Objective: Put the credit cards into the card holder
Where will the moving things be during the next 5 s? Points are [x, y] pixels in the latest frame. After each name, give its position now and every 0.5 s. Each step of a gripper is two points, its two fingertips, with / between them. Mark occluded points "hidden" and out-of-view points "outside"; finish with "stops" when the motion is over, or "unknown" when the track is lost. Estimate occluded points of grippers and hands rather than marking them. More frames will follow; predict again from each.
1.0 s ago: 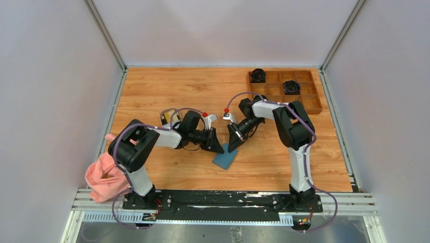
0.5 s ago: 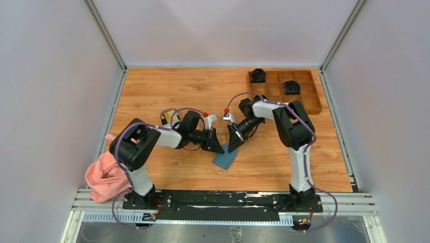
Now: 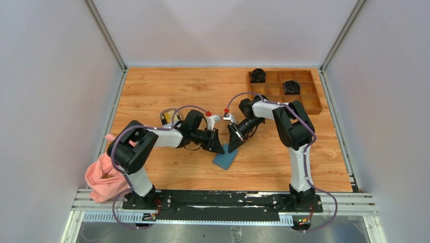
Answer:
robot's right gripper: [229, 152]/[229, 152] [228, 151]/[228, 151] [233, 136]/[233, 135] [243, 150]/[238, 135] [232, 152]/[229, 147] [230, 155]/[228, 152] [228, 154]/[228, 154] [228, 154]/[228, 154] [227, 157]/[227, 157] stops

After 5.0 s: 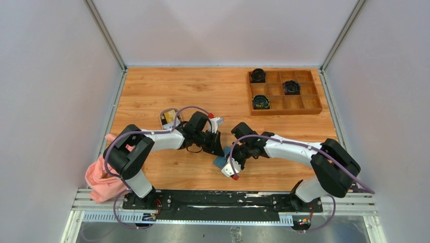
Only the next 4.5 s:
robot's left gripper: [223, 156]/[223, 156] [224, 156]/[225, 156] [218, 152]/[222, 153] [196, 119]/[212, 129] [171, 102]/[191, 112] [166, 101]/[186, 111] [166, 104]/[185, 114] [166, 107]/[185, 117] [167, 108]/[186, 118] [170, 112]/[189, 121]
robot's right gripper: [227, 158]/[227, 158] [227, 159]/[227, 159] [235, 164]/[228, 157] [259, 141]/[260, 121] [279, 106]/[296, 90] [284, 96]/[303, 85] [284, 96]/[302, 85] [284, 97]/[302, 87] [284, 97]/[302, 87] [283, 99]/[300, 90]

